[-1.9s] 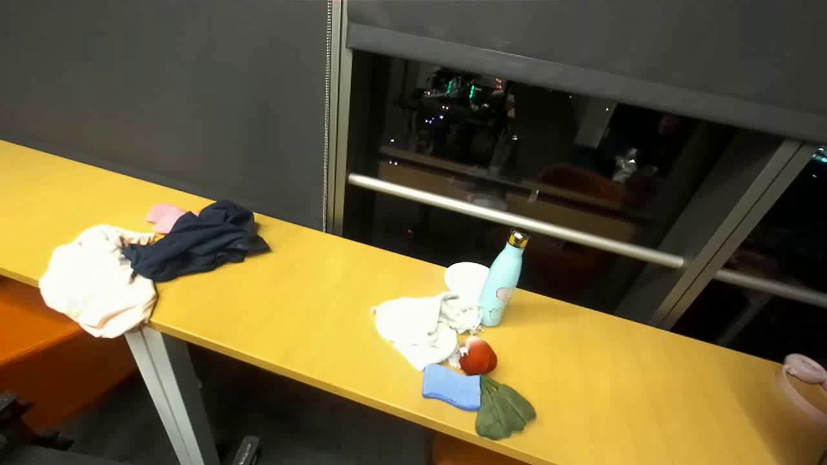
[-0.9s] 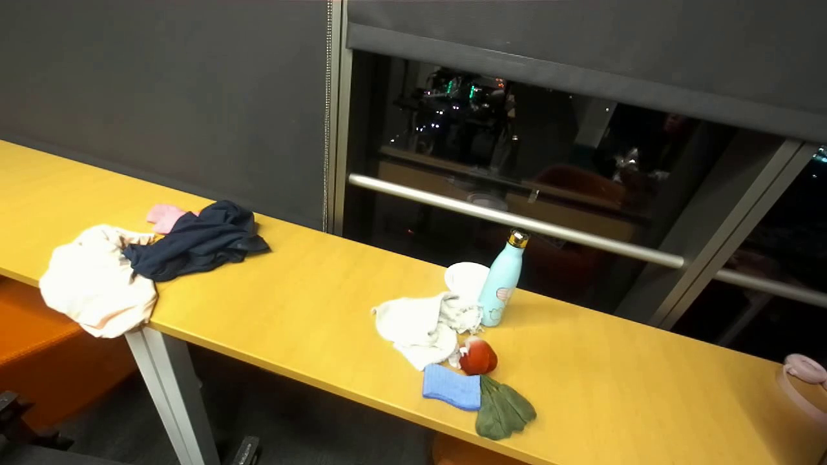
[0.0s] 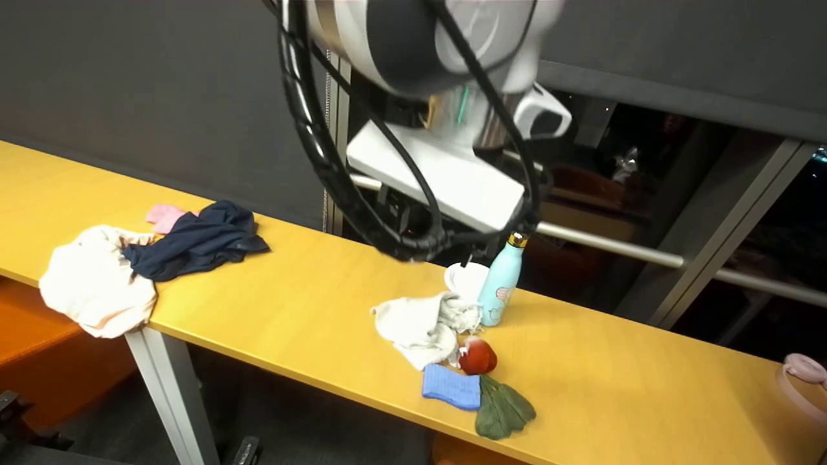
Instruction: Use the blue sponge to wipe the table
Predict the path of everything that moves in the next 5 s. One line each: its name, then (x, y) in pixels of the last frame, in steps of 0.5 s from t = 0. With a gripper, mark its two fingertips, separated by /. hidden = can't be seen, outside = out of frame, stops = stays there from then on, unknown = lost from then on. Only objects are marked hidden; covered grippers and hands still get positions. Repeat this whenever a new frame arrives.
red plush radish with green leaves: (496, 390) (496, 390) (497, 392) (499, 395) (500, 398) (499, 395) (499, 393) (498, 386) (496, 378) (484, 371) (476, 368)
gripper: (465, 261)/(406, 232) (454, 334)/(412, 303) (439, 357)/(404, 328) (463, 389)/(428, 356) (481, 403)/(448, 367) (475, 405)/(443, 368) (468, 410)/(438, 373) (469, 404)/(445, 374) (465, 391)/(456, 380) (446, 375)/(445, 373) (429, 375)/(428, 372)

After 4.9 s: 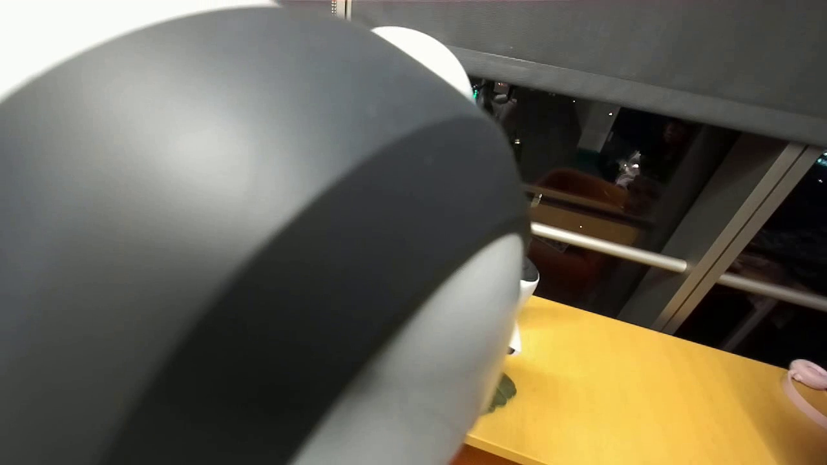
blue sponge: hidden (393, 353) (346, 335) (299, 319) (290, 313) (314, 308) (321, 309) stops
red plush radish with green leaves: (477, 368) (473, 371) (437, 364) (407, 359) stops
white cloth: hidden (426, 314) (413, 308) (402, 304) stops
gripper: (433, 375)/(431, 373) (397, 359)/(396, 357) (347, 337)/(345, 335) (304, 323)/(302, 322) (295, 315)/(293, 314) (333, 308)/(331, 307) (366, 308)/(358, 304) (377, 280)/(352, 268) (351, 290)/(324, 273) (352, 306)/(333, 285) (336, 314)/(324, 292)

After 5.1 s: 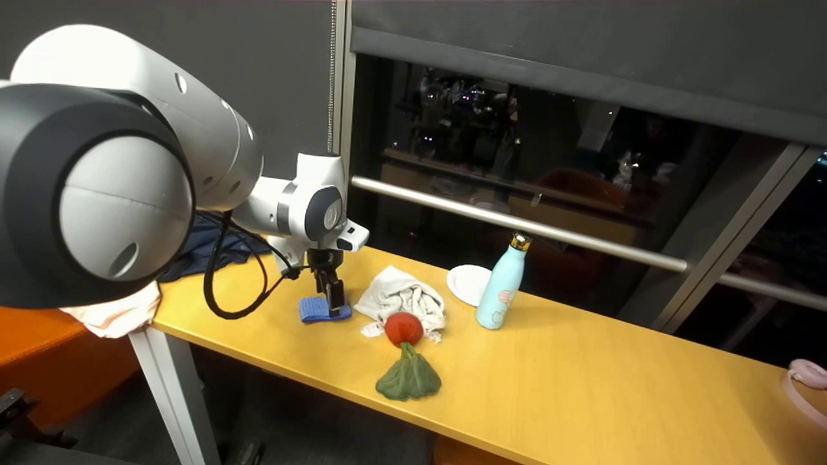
gripper: (335, 315)/(323, 293) (335, 322)/(323, 299) (339, 318)/(327, 295) (340, 316)/(328, 292) (339, 316)/(332, 292) (337, 322)/(331, 296) (336, 319)/(332, 302) (336, 308)/(335, 305) (335, 307)/(335, 307) (339, 307)/(336, 296) (333, 309)/(326, 286)

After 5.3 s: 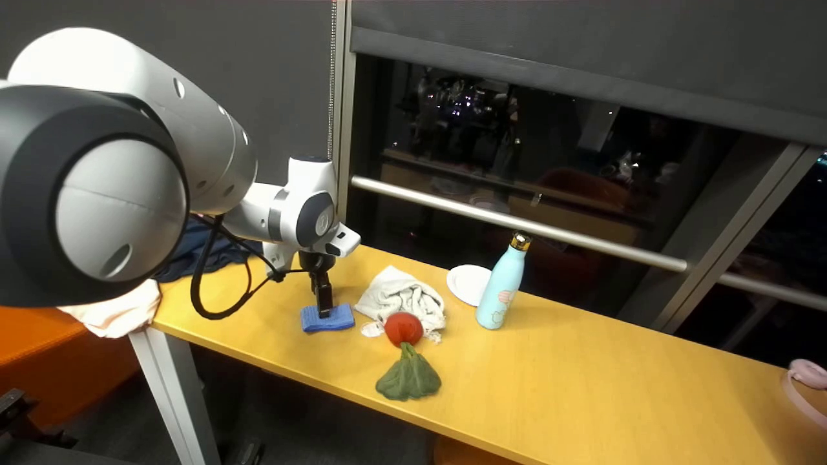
blue sponge: (327, 318) (327, 318) (327, 318) (328, 316) (330, 314) (333, 312) (334, 309) (329, 306) (324, 302) (336, 304) (329, 302)
gripper: (325, 316)/(317, 291) (322, 322)/(313, 299) (321, 328)/(312, 305) (320, 326)/(313, 310) (321, 320)/(315, 307) (321, 316)/(317, 308) (326, 313)/(324, 309) (314, 310)/(311, 306) (297, 304)/(293, 301) (339, 310)/(335, 307) (331, 307)/(326, 304)

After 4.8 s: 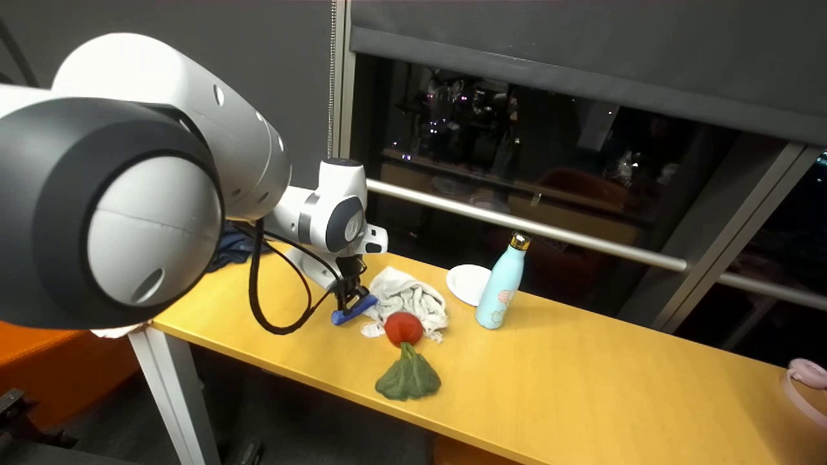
blue sponge: (354, 309) (291, 292) (252, 290) (276, 299) (326, 307) (341, 304) (296, 297) (291, 301) (314, 309) (292, 304) (288, 303)
gripper: (348, 313)/(344, 310) (288, 297)/(283, 295) (231, 291)/(225, 288) (266, 301)/(261, 299) (326, 316)/(320, 314) (343, 309)/(338, 307) (296, 300)/(291, 296) (268, 302)/(263, 299) (321, 318)/(316, 315) (284, 308)/(279, 306) (269, 304)/(263, 302)

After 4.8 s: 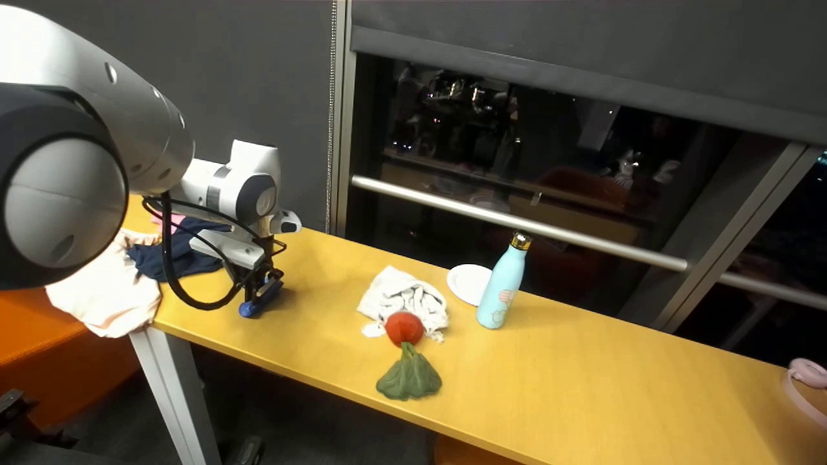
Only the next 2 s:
blue sponge: (261, 298) (329, 310) (341, 313) (350, 315) (358, 316)
gripper: (257, 303)/(252, 301) (323, 315)/(317, 313) (363, 327)/(358, 325) (361, 324)/(347, 319) (383, 292)/(353, 279)

